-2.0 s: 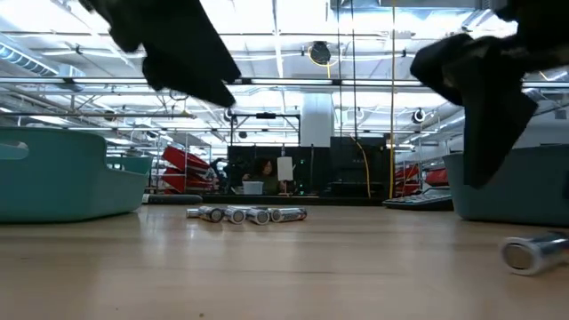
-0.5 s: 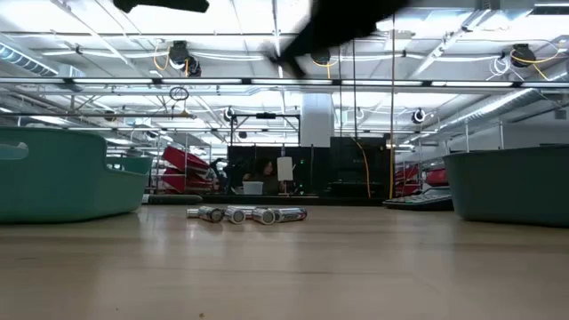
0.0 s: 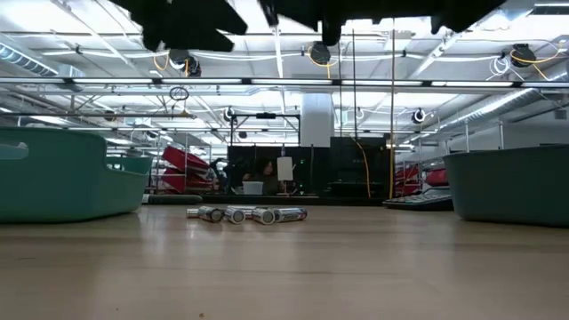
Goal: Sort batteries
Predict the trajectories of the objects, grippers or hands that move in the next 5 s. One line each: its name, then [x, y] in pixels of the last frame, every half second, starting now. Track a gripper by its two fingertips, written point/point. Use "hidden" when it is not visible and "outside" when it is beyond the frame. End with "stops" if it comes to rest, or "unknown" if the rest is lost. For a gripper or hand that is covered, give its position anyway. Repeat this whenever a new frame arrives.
robot's left gripper: [235, 45]/[248, 27] [271, 33]/[284, 14] [287, 22]/[291, 15] [281, 39]/[284, 35] [214, 47]/[215, 43] [148, 113]/[149, 110] [106, 143]/[114, 127] [154, 131]/[163, 114] [200, 148]/[197, 143] [203, 188]/[199, 190] [197, 214]/[190, 221]
robot's right gripper: [260, 0]/[261, 2] outside outside/[261, 1] [267, 19]/[270, 23] [334, 55]/[337, 60] [350, 112]/[352, 114] [356, 113]/[357, 114] [355, 110]/[356, 112] [341, 115]/[343, 115] [324, 122]/[326, 121] [325, 123]/[327, 122]

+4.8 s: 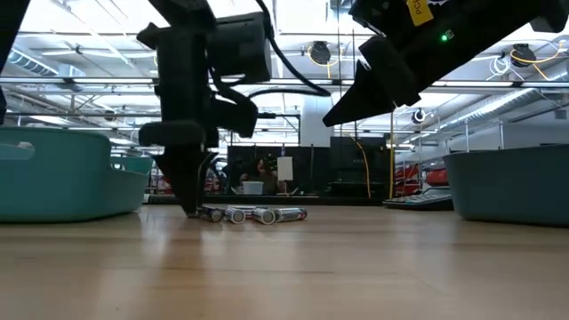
silver and black battery: [199, 213] hidden [200, 198] hidden hidden hidden hidden hidden hidden hidden hidden
dark-ended battery: [211, 214] [213, 214] [226, 215] [229, 215] stops
silver battery: [234, 215] [234, 215] [248, 215] stops
silver battery with red mark: [289, 214] [289, 214] [294, 214] [299, 215] stops
silver and black battery: hidden hidden [270, 211] [278, 211] [285, 211] [285, 211] [286, 211] [286, 211] [274, 198] [215, 132] hidden
silver and black battery: [242, 211] [242, 211] [254, 211] stops
slim silver battery: [253, 213] [253, 213] [272, 214] [277, 214] stops
robot's left gripper: [196, 208]/[190, 214] [206, 216]/[201, 220] [202, 198]/[201, 198] [119, 134]/[119, 134] [99, 136]/[85, 143] [232, 147]/[234, 146] [278, 173]/[279, 174] [303, 199]/[301, 204] [291, 210]/[291, 211] [221, 128]/[221, 128] [108, 136]/[107, 136]
robot's right gripper: [325, 122]/[327, 121] [326, 124]/[327, 124] [328, 126]/[330, 126] [334, 130]/[336, 130] [335, 129]/[337, 129] [339, 122]/[341, 121] [384, 115]/[385, 114] [383, 120]/[384, 120] [383, 119]/[384, 119] [388, 120]/[389, 120] [390, 117]/[390, 118]

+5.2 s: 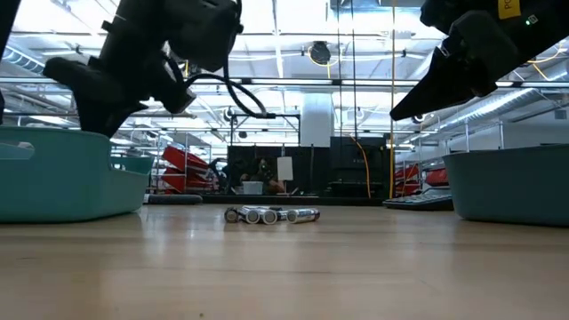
silver battery with red mark: [303, 215] [303, 215] [303, 215] [303, 215] [303, 215] [303, 215] [283, 198] [231, 155] [179, 112] [125, 91] [82, 106]
robot's left gripper: [97, 146]/[89, 149] [154, 144]/[142, 152] [266, 145]/[265, 148] [297, 180]/[307, 180] [308, 177]/[320, 175] [301, 211]/[312, 216] [307, 221]/[309, 222] [309, 130]/[310, 130] [209, 77]/[210, 78] [132, 94]/[133, 95] [75, 111]/[75, 112]

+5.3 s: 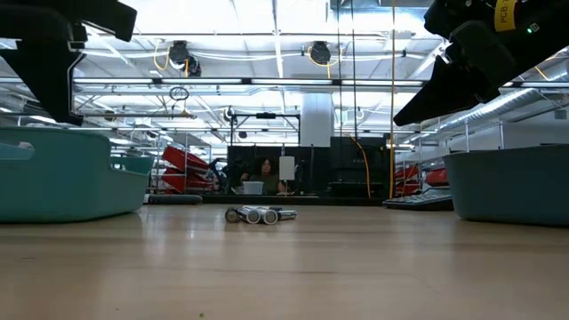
silver and black battery: [257, 211] [257, 211] [257, 211] [257, 211] [257, 211] [257, 211] [257, 211] [257, 211] [259, 210] [248, 152] [172, 93]
slim silver battery: [282, 214] [282, 214] [282, 214] [282, 214] [282, 214] [282, 214] [282, 214] [286, 215] [307, 217] [329, 219] [355, 221]
robot's left gripper: [66, 120]/[64, 123] [92, 117]/[89, 124] [214, 125]/[217, 124] [244, 171]/[244, 173] [256, 188]/[255, 190] [264, 197]/[262, 199] [265, 195]/[260, 200] [262, 216]/[257, 223] [260, 227]/[259, 228] [287, 145]/[287, 146] [151, 97]/[151, 96]
robot's right gripper: [395, 121]/[396, 122] [393, 120]/[394, 120] [392, 121]/[393, 121] [392, 121]/[393, 121] [392, 120]/[392, 121] [392, 120]/[392, 121] [392, 120]/[392, 121] [392, 121]/[393, 121] [393, 122]/[393, 123] [383, 144]/[381, 143] [373, 154]/[367, 150]

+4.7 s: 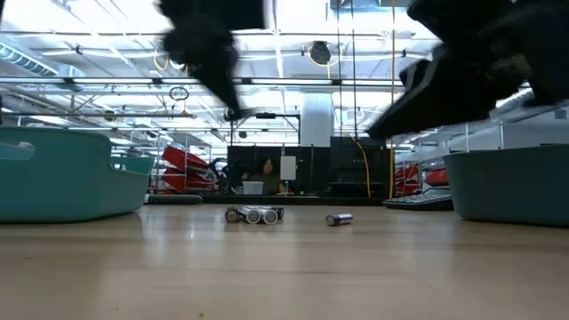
slim silver battery: [339, 220] [366, 222] [394, 224] [413, 225] [338, 153] [268, 74] [258, 43] [259, 34] [237, 33] [201, 35] [136, 78]
robot's left gripper: [244, 116]/[244, 116] [96, 126]/[95, 126] [45, 163]/[31, 167] [75, 149]/[66, 154] [177, 62]/[176, 56] [227, 65]/[233, 56] [262, 51]/[271, 36] [271, 41]/[273, 38] [267, 50]/[268, 48] [213, 48]/[214, 46] [144, 96]/[144, 94]
robot's right gripper: [374, 136]/[370, 135] [380, 173]/[369, 168] [423, 201]/[400, 193] [427, 260]/[404, 248] [363, 214]/[363, 214] [258, 74]/[258, 74] [252, 31]/[252, 31] [253, 32]/[253, 33] [255, 42]/[261, 53] [290, 62]/[296, 69] [303, 74]/[308, 80]

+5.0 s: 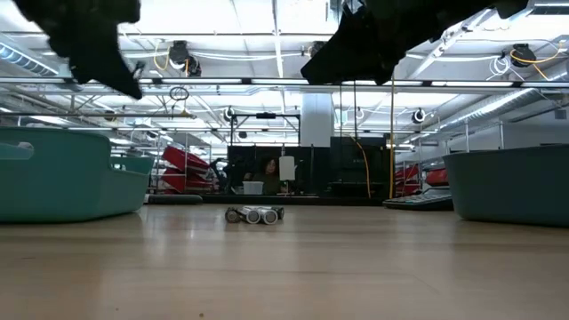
silver and black battery: [269, 213] [269, 213] [269, 213] [269, 213] [269, 213] [269, 213] [269, 213] [269, 213] [269, 210] [260, 172] [242, 121]
robot's left gripper: [144, 96]/[144, 94] [96, 127]/[96, 122] [151, 89]/[152, 73] [200, 114]/[204, 101] [201, 139]/[204, 130] [198, 138]/[202, 127] [197, 138]/[201, 127] [196, 138]/[200, 127] [196, 138]/[198, 128] [217, 112]/[206, 117] [229, 93]/[212, 107]
robot's right gripper: [303, 74]/[308, 80] [312, 82]/[316, 88] [309, 108]/[313, 112] [284, 167]/[287, 167] [259, 195]/[263, 194] [263, 200]/[267, 198] [261, 199]/[266, 197] [264, 217]/[268, 213] [272, 224]/[273, 223] [253, 157]/[254, 158] [239, 115]/[240, 118]

